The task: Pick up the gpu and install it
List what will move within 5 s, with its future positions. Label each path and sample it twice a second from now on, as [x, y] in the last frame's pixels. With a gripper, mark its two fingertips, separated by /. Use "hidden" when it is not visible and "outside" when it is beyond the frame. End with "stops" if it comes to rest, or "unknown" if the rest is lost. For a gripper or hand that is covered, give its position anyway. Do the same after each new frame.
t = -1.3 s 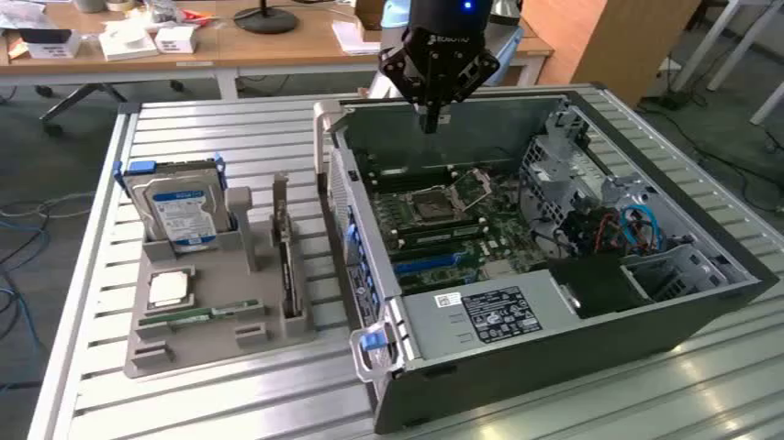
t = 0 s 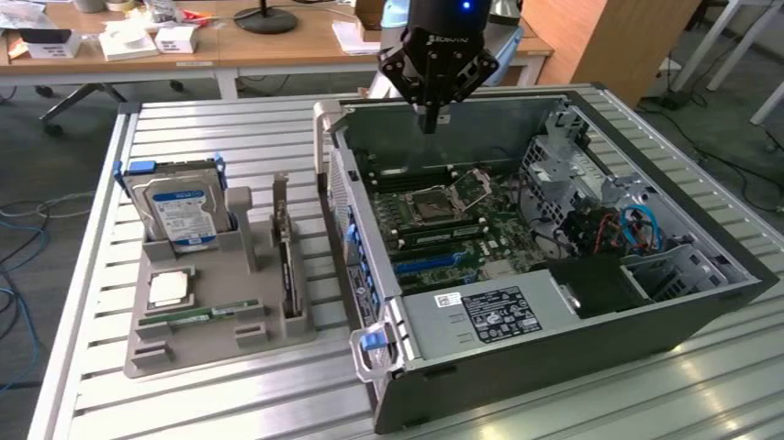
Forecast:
gripper: [426, 127]/[426, 127] [422, 127]/[422, 127] [417, 128]/[417, 128] [411, 128]/[410, 128] [404, 129]/[404, 129] [397, 129]/[397, 129] [389, 130]/[388, 130] [380, 130]/[380, 130] [371, 130]/[370, 130] [361, 131]/[361, 131] [351, 131]/[351, 131]

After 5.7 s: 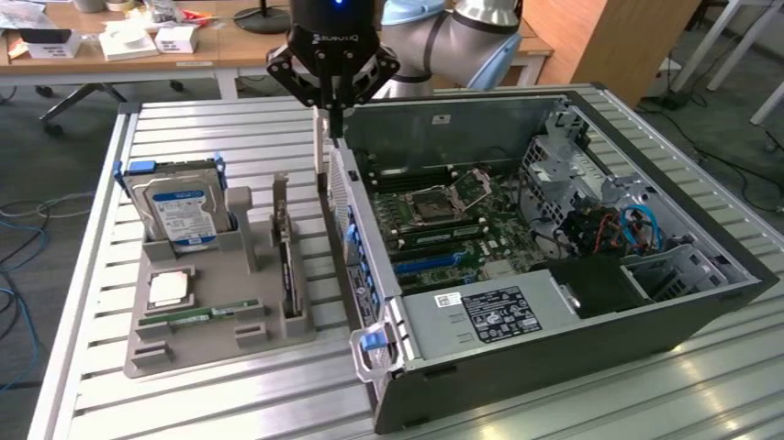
gripper: [336, 131]/[336, 131] [324, 132]/[323, 132] [311, 132]/[310, 132] [297, 132]/[297, 132] [285, 132]/[285, 132] [276, 133]/[276, 133] [274, 133]/[274, 133] [274, 134]/[274, 134] [275, 140]/[274, 140] [275, 146]/[275, 146] [275, 154]/[275, 154]

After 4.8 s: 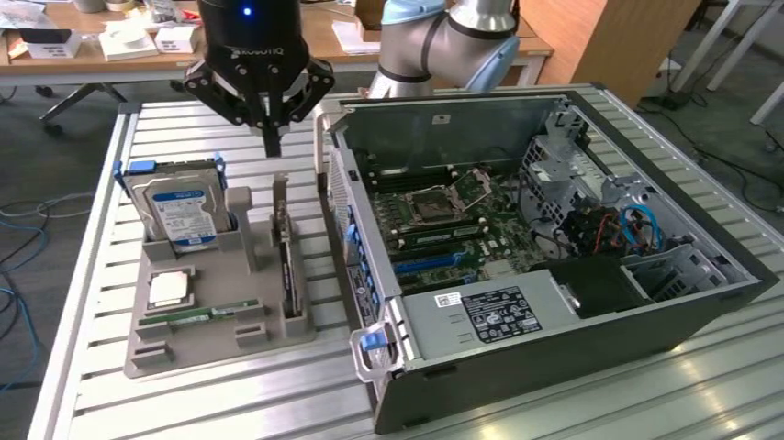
gripper: [275, 150]/[275, 150] [276, 159]/[275, 159] [276, 167]/[275, 167] [276, 171]/[276, 171] [275, 171]/[274, 171] [274, 171]/[273, 171] [274, 171]/[273, 171] [274, 171]/[273, 171] [280, 171]/[266, 172] [290, 170]/[257, 172] [293, 169]/[253, 172]

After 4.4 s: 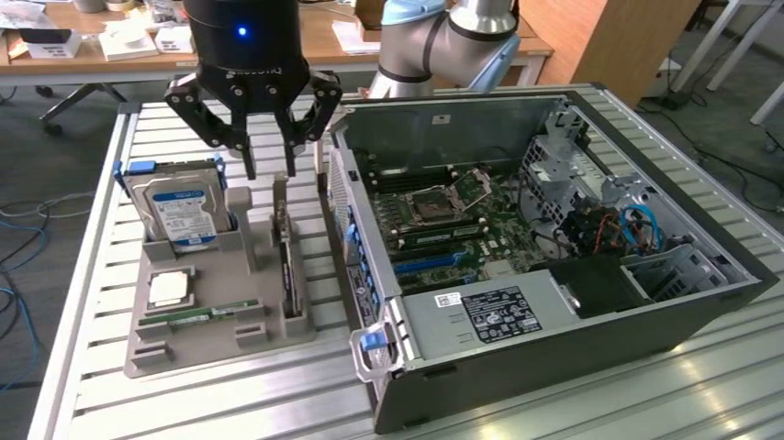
gripper: [288, 170]/[259, 172] [293, 169]/[253, 172] [293, 174]/[254, 176] [294, 180]/[255, 183] [295, 187]/[257, 190] [295, 193]/[258, 196] [296, 199]/[259, 202] [297, 205]/[260, 208] [297, 210]/[261, 214] [298, 216]/[263, 219] [298, 221]/[264, 225]

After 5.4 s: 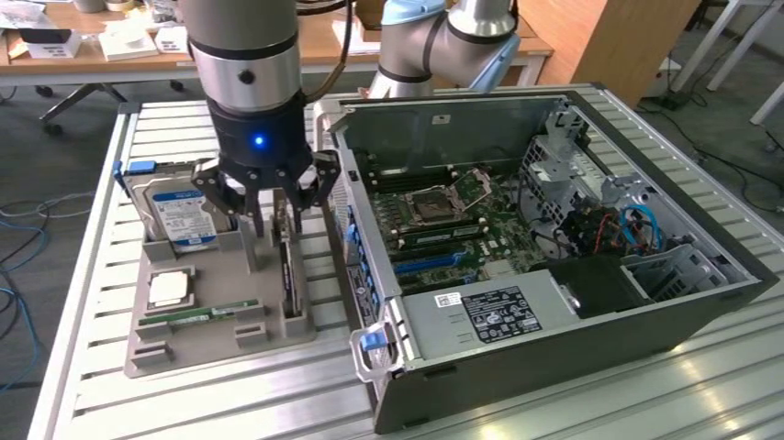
gripper: [299, 225]/[264, 229] [299, 230]/[265, 234] [300, 235]/[266, 239] [300, 240]/[267, 244] [301, 244]/[268, 248] [301, 248]/[269, 252] [301, 252]/[270, 255] [302, 255]/[270, 259] [302, 258]/[271, 262] stops

